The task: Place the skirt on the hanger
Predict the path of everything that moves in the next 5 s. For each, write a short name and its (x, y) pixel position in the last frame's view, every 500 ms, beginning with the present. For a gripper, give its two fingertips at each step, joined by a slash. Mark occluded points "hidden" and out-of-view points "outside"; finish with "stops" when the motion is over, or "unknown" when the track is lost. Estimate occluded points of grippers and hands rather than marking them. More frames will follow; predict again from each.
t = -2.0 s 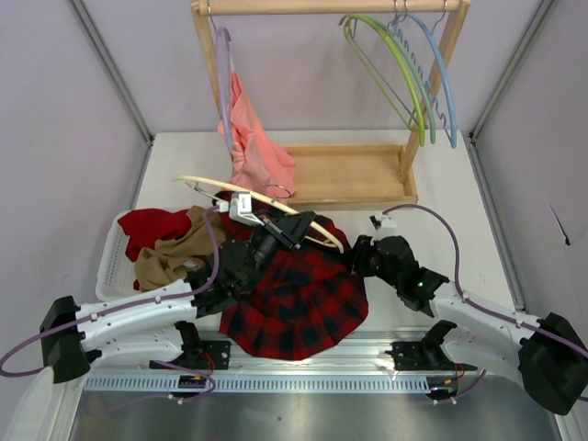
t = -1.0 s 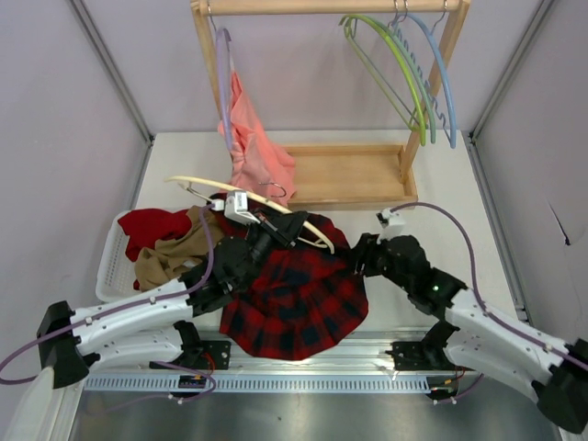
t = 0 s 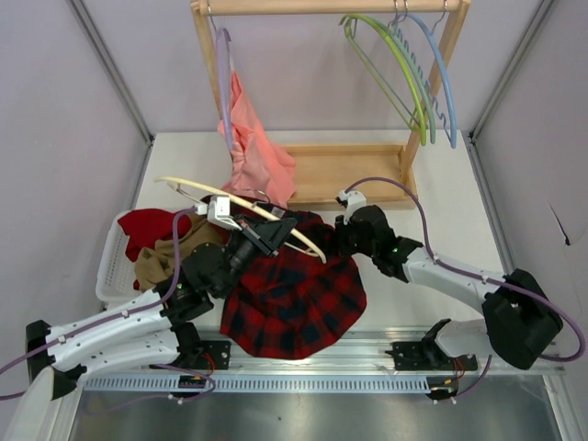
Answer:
cream hanger: (245, 213) (241, 219) (242, 223) (245, 227) (246, 226) (245, 226) (244, 228) (243, 228) (240, 229) (240, 227) (247, 206)
robot's left gripper: (293, 218)/(293, 218) (290, 229)/(290, 229) (290, 236)/(290, 236) (294, 243)/(294, 243) (295, 242)/(295, 242) (293, 242)/(293, 242) (291, 244)/(291, 244) (291, 244)/(291, 244) (287, 243)/(287, 243) (287, 243)/(287, 243) (297, 217)/(297, 217)
robot's right gripper: (332, 240)/(333, 239) (324, 220)/(324, 220) (328, 232)/(328, 232) (343, 203)/(357, 207) (323, 238)/(334, 238) (314, 268)/(324, 267) (321, 253)/(343, 256) (310, 246)/(329, 251) (316, 233)/(316, 233) (330, 223)/(330, 223) (347, 225)/(347, 225)

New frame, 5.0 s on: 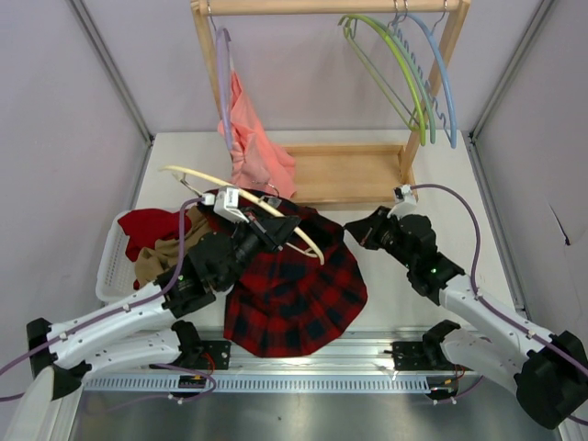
cream hanger: (247, 207) (250, 196) (262, 188) (266, 190) (266, 190) (268, 194) (269, 202) (271, 208) (276, 201) (274, 198) (272, 197)
robot's left gripper: (297, 216)/(297, 216) (300, 198)/(300, 198) (311, 186)/(311, 186) (307, 193)/(307, 193) (310, 195)/(310, 195) (312, 206)/(312, 206) (311, 223)/(311, 223) (313, 223)/(313, 223) (319, 216)/(319, 216) (319, 212)/(319, 212) (318, 211)/(318, 211)
robot's right gripper: (347, 225)/(347, 225) (343, 222)/(343, 222) (343, 223)/(343, 223) (345, 223)/(345, 223) (344, 226)/(344, 226) (344, 231)/(344, 231) (348, 223)/(348, 223) (344, 225)/(344, 225) (345, 230)/(345, 230) (345, 233)/(345, 233) (343, 237)/(343, 237)

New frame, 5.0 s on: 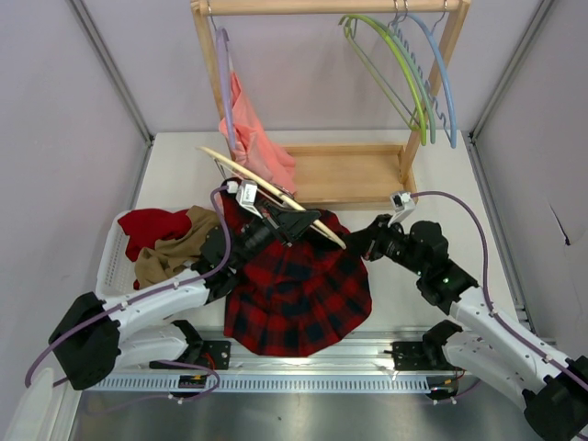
cream hanger: (272, 197) (285, 195) (282, 193) (280, 193) (281, 194) (283, 191) (288, 187) (289, 187) (288, 188) (297, 189) (302, 187)
purple hanger: (226, 84) (229, 84) (227, 84) (226, 84) (227, 84) (229, 84) (229, 84) (230, 84) (231, 83) (238, 81) (239, 80)
robot's left gripper: (318, 211)/(318, 211) (328, 219)/(328, 219) (328, 219)/(328, 219) (327, 218)/(327, 218) (329, 219)/(329, 219) (333, 222)/(333, 222) (336, 220)/(336, 220) (337, 222)/(337, 222) (338, 224)/(338, 224) (345, 229)/(345, 229) (349, 226)/(349, 226)
robot's right gripper: (343, 237)/(343, 237) (341, 239)/(341, 239) (344, 241)/(344, 241) (346, 243)/(346, 243) (342, 247)/(342, 247) (341, 244)/(341, 244) (349, 238)/(349, 238) (353, 241)/(353, 241) (350, 243)/(350, 243) (350, 246)/(350, 246) (356, 241)/(356, 241)

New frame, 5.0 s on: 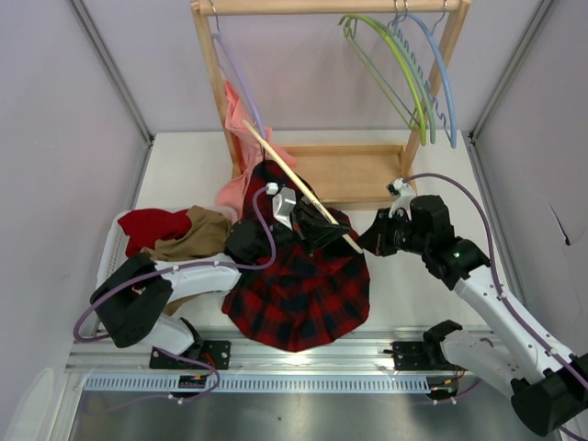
cream hanger: (302, 186) (305, 187) (305, 187) (298, 180) (291, 177) (280, 177) (275, 181) (276, 189) (278, 198) stops
purple hanger: (239, 80) (241, 80) (240, 80) (236, 82) (231, 83) stops
robot's left gripper: (349, 226)/(349, 226) (350, 228)/(350, 228) (351, 230)/(351, 230) (337, 205)/(337, 205) (331, 189)/(331, 189) (320, 181)/(320, 181) (316, 182)/(316, 182) (315, 186)/(315, 186) (319, 187)/(319, 187) (321, 193)/(321, 193) (319, 193)/(319, 193)
robot's right gripper: (357, 241)/(357, 241) (360, 244)/(360, 244) (374, 236)/(374, 236) (389, 241)/(389, 241) (373, 246)/(389, 247) (355, 242)/(369, 237) (355, 235)/(364, 232) (358, 231)/(358, 231) (358, 232)/(358, 232) (361, 227)/(361, 227) (355, 230)/(355, 230)

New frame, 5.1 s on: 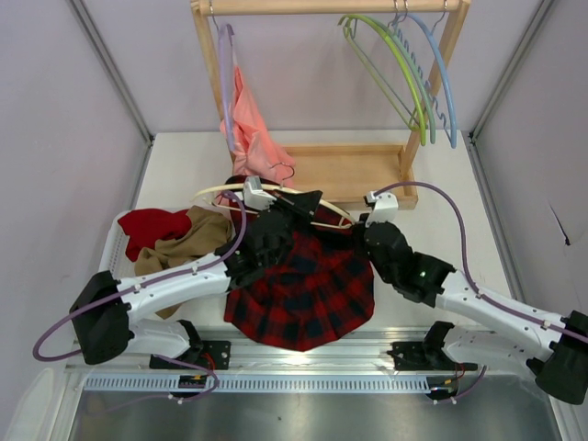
cream hanger: (276, 202) (273, 202) (271, 206) (271, 211) (275, 216) (280, 220) stops
robot's right gripper: (355, 228)/(355, 228) (356, 224)/(356, 224) (359, 224)/(359, 224) (361, 225)/(361, 225) (362, 229)/(362, 229) (358, 234)/(358, 234) (368, 229)/(368, 229) (366, 224)/(366, 224) (360, 220)/(360, 220) stops

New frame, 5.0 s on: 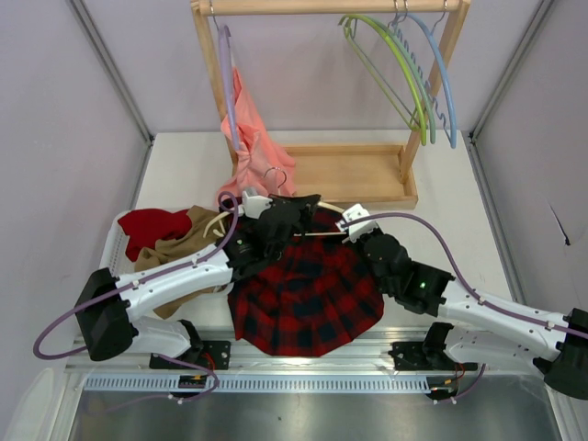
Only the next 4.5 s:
robot's right gripper: (360, 224)/(360, 224) (358, 221)/(358, 221) (356, 220)/(356, 220) (359, 224)/(359, 224) (357, 218)/(357, 218) (350, 216)/(350, 216) (353, 224)/(353, 224) (355, 225)/(355, 225) stops

